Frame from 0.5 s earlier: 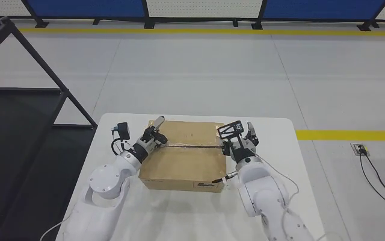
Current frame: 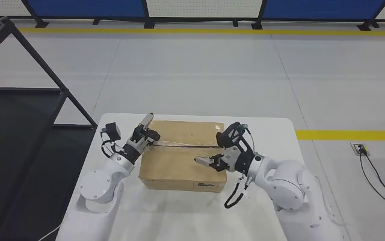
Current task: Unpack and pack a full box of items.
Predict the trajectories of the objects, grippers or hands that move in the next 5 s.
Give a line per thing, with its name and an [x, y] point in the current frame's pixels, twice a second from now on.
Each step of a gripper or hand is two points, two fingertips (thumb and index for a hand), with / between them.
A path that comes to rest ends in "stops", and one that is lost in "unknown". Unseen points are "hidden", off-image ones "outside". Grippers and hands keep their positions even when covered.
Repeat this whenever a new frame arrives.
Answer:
robot's left gripper: [155, 134]/[151, 113] [155, 136]/[151, 116] [155, 136]/[151, 118] [153, 138]/[151, 120] [156, 138]/[155, 120] [157, 138]/[157, 120] [158, 138]/[158, 120] [158, 138]/[159, 120] [144, 133]/[140, 115] [130, 134]/[120, 116] [123, 137]/[109, 121]
robot's right gripper: [195, 161]/[219, 135] [183, 156]/[204, 140] [185, 142]/[186, 142] [184, 144]/[184, 144] [194, 144]/[194, 144] [210, 144]/[210, 144] [221, 142]/[222, 142] [226, 146]/[226, 146] [217, 140]/[217, 140] [203, 145]/[203, 145] [186, 146]/[186, 146]

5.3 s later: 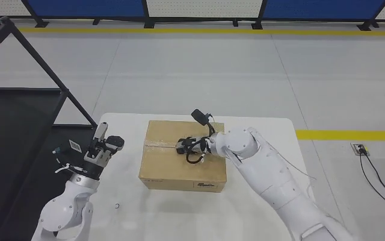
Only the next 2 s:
robot's left gripper: [119, 139]/[103, 123] [111, 143]/[93, 129] [100, 146]/[78, 133] [92, 148]/[67, 137] [95, 143]/[70, 131]
robot's right gripper: [176, 146]/[176, 146] [160, 146]/[161, 146] [143, 146]/[143, 146] [141, 143]/[141, 144] [155, 140]/[155, 140]

